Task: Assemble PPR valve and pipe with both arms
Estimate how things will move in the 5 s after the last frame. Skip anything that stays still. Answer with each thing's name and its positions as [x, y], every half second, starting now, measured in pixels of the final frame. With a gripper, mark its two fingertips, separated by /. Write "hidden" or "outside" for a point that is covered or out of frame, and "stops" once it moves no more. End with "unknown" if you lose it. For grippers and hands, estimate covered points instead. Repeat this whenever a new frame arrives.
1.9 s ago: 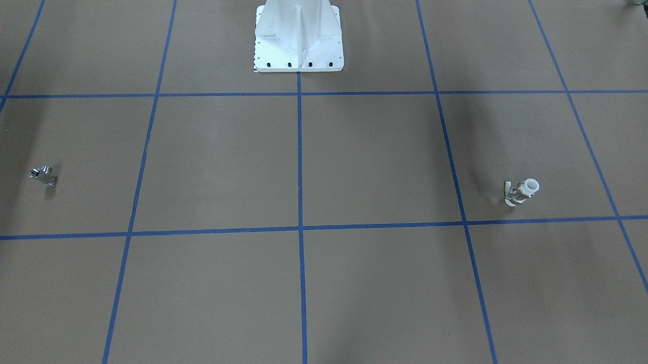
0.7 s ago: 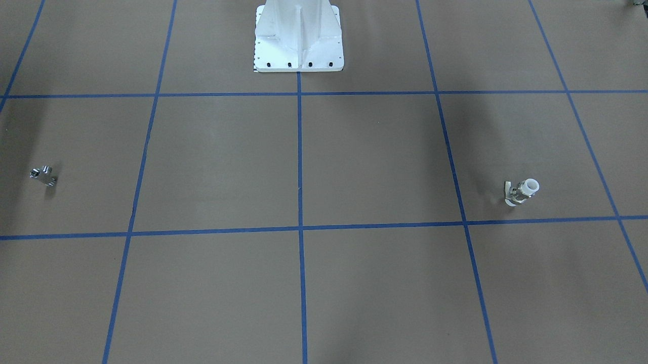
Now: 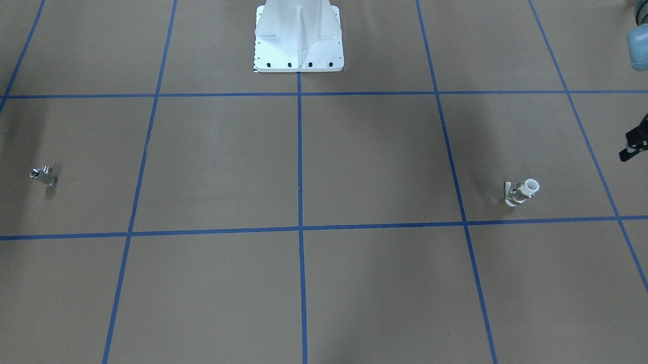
white PPR valve: [520, 192] [520, 192] [520, 192] [520, 192] [520, 192] [520, 192] [520, 191] [520, 190] [487, 186] [425, 178] [364, 172]
robot's left gripper: outside/[622, 158] [577, 176]/[538, 171] [555, 180]/[518, 176] [547, 189]/[511, 186] [549, 193]/[513, 190] [545, 196]/[513, 193] [541, 193]/[515, 190] [535, 192]/[517, 190] [532, 174]/[515, 172] [492, 152]/[472, 152] [376, 164]/[356, 167]

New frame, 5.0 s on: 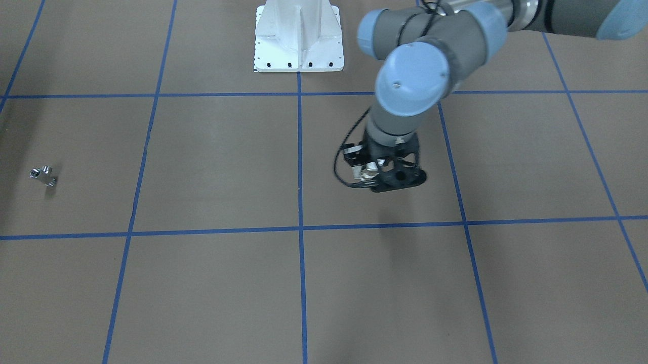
white PPR valve: [367, 171] [319, 184] [289, 194] [292, 196] stops
robot's left gripper: [383, 163]/[363, 166] [307, 185]/[287, 188] [303, 190]/[284, 193] [305, 193]/[286, 195] [306, 193]/[287, 195] [308, 194]/[290, 196] [312, 194]/[288, 196] [318, 192]/[280, 194] [330, 194]/[290, 195] [377, 189]/[337, 188] [417, 181]/[377, 177]

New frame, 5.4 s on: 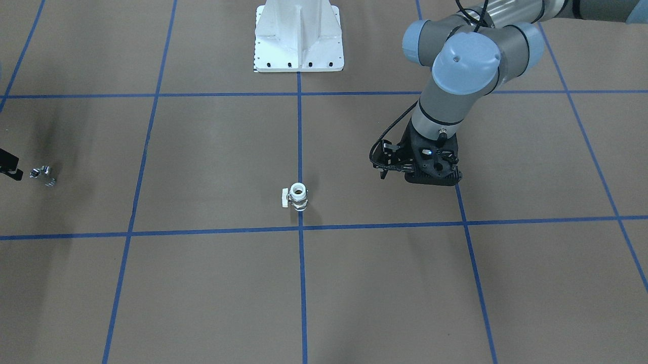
small metal pipe fitting: [44, 176] [44, 176] [44, 176] [44, 176] [44, 176] [44, 176] [44, 176] [44, 176] [44, 176] [47, 177] [61, 184]
robot's right gripper: [19, 179]/outside [36, 174]/outside [42, 169]/[3, 170] [51, 175]/[13, 176] [53, 176]/[16, 177] [53, 179]/[26, 179] [55, 178]/[31, 179] [54, 179]/[33, 179] [49, 180]/[37, 180] [47, 176]/[35, 176] [47, 183]/[34, 183]

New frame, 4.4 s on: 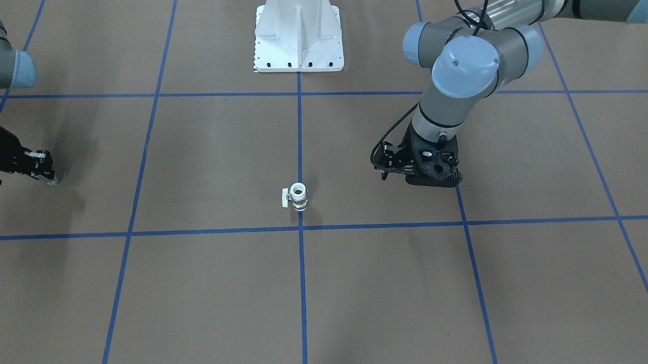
small metal pipe fitting: [45, 176] [59, 183] [74, 190] [113, 189] [147, 187] [179, 186] [204, 186] [230, 187] [248, 187] hidden hidden
robot's left gripper: [425, 180]/[385, 177] [429, 179]/[389, 176] [454, 181]/[414, 176] [507, 184]/[466, 180] [573, 181]/[529, 175] [583, 180]/[539, 173] [584, 182]/[539, 176] [584, 184]/[541, 178] stops
robot's right gripper: [49, 177]/[37, 177] [43, 180]/[31, 180] [80, 192]/[66, 192] [116, 189]/[101, 190] [158, 186]/[144, 187] [188, 187]/[173, 187] [217, 190]/[203, 191] [238, 191]/[224, 191] [259, 186]/[244, 187] [284, 180]/[269, 181] [291, 175]/[278, 175]

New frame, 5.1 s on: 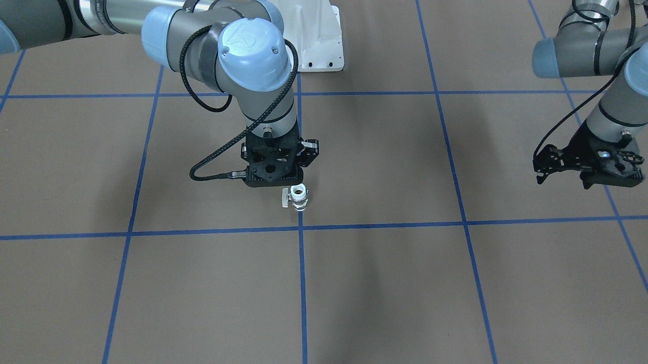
robot's left gripper: [584, 187]/[540, 182] [584, 192]/[541, 187] [582, 199]/[540, 193] stops
robot's right gripper: [292, 174]/[278, 175] [298, 178]/[284, 178] [303, 179]/[290, 180] [301, 182]/[288, 183] stops

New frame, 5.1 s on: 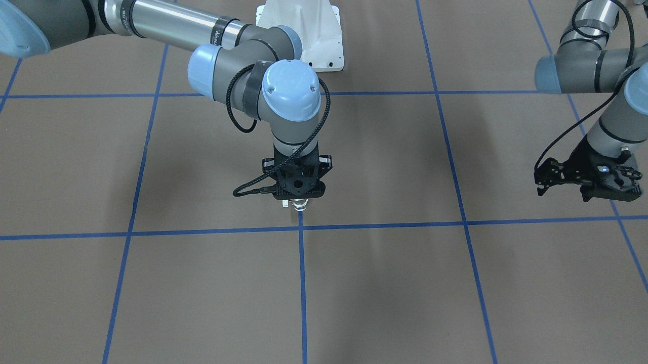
robot's left gripper: [583, 199]/[541, 194] [583, 200]/[541, 195] [583, 200]/[541, 195] [583, 200]/[541, 195] [583, 200]/[541, 194] [583, 196]/[541, 189] [604, 170]/[564, 162] outside/[621, 141] outside/[642, 134] outside outside
robot's right gripper: [304, 185]/[292, 186] [303, 186]/[291, 187] [306, 187]/[289, 189] [318, 184]/[278, 188] [308, 177]/[266, 179] [209, 163]/[162, 167] [47, 183]/outside outside outside outside outside

